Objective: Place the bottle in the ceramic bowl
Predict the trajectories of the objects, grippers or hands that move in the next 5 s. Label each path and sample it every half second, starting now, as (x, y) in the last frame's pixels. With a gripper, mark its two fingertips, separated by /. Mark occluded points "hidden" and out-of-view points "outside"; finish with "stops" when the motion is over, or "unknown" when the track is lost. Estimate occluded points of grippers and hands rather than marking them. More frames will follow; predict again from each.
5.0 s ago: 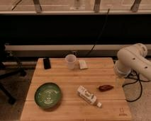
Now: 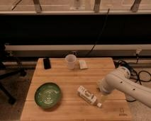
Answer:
white labeled bottle: (89, 96) (89, 96) (89, 95) (88, 95) (88, 95) (88, 94) (88, 94) (88, 94) stops
robot's right gripper: (99, 101)/(96, 84) (98, 103)/(96, 86) (96, 104)/(95, 87) (95, 105)/(94, 87) (94, 105)/(93, 88) (93, 105)/(93, 88) (93, 105)/(93, 88) (92, 104)/(92, 88) (92, 104)/(92, 87) (92, 103)/(91, 87) (91, 101)/(91, 89)

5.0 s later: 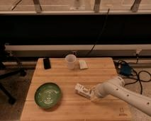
white labeled bottle: (87, 93) (84, 92) (81, 91) (78, 90) (74, 90) (71, 89) (68, 88) (65, 87) (62, 87) (59, 86) (57, 87)
robot's right gripper: (91, 101)/(91, 89) (91, 94)/(90, 89) (90, 91)/(90, 90) (90, 89)/(90, 88) (84, 87)/(84, 86) (80, 86)/(80, 85) (76, 85)/(76, 84) (72, 86)/(72, 85) (69, 86)/(69, 85) (67, 87)/(66, 85) (65, 87)/(64, 86)

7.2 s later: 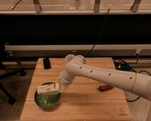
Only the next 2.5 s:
white labeled bottle: (50, 88) (49, 89) (49, 89) (49, 90) (49, 91) (49, 92)
robot's right gripper: (59, 88)/(58, 87) (58, 88)/(57, 87) (58, 88)/(57, 87) (58, 92)/(54, 85) (61, 96)/(52, 81) (61, 96)/(52, 80)

